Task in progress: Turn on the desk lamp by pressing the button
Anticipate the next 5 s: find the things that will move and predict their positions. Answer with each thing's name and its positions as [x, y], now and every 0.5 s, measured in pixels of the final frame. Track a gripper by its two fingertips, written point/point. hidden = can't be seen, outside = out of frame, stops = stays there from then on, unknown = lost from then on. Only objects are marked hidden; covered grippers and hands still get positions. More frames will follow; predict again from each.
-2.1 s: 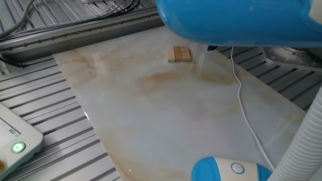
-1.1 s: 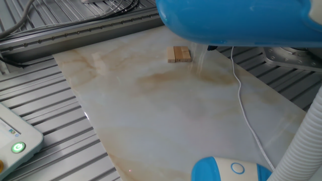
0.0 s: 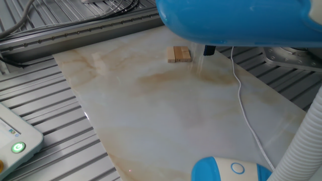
black two-finger gripper: [205, 54]/[208, 55] [203, 54]/[206, 54] [197, 50]/[200, 51] [190, 47]/[193, 48] [188, 47]/[191, 48] [191, 44]/[194, 45] [189, 39]/[192, 40] [183, 39]/[186, 40] [181, 47]/[184, 48] [180, 52]/[183, 53] [173, 53]/[176, 54]

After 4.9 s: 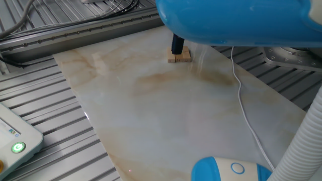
black two-finger gripper: [174, 53]/[177, 54] [172, 53]/[175, 54] [172, 57]/[175, 58] [176, 60]/[179, 61] [180, 63]/[184, 64] [191, 72]/[195, 74] [209, 81]/[213, 84] [224, 89]/[228, 92] [222, 93]/[230, 102] [220, 96]/[229, 106] [219, 95]/[229, 105]

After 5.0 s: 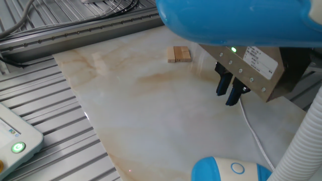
black two-finger gripper: [219, 95]/[229, 105] [233, 92]/[243, 102] [239, 94]/[250, 104] [239, 99]/[249, 109] [236, 108]/[246, 117] [232, 120]/[241, 131] [229, 130]/[238, 140] [227, 139]/[235, 150] [226, 146]/[234, 157] [227, 151]/[235, 162] [228, 153]/[237, 164]

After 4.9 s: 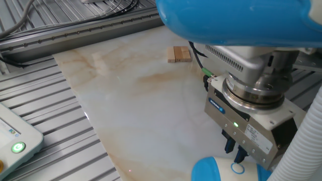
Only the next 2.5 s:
black two-finger gripper: [228, 152]/[237, 163] [228, 155]/[237, 166] [227, 156]/[236, 166] [220, 143]/[231, 153] [209, 120]/[223, 132] [198, 97]/[216, 110]

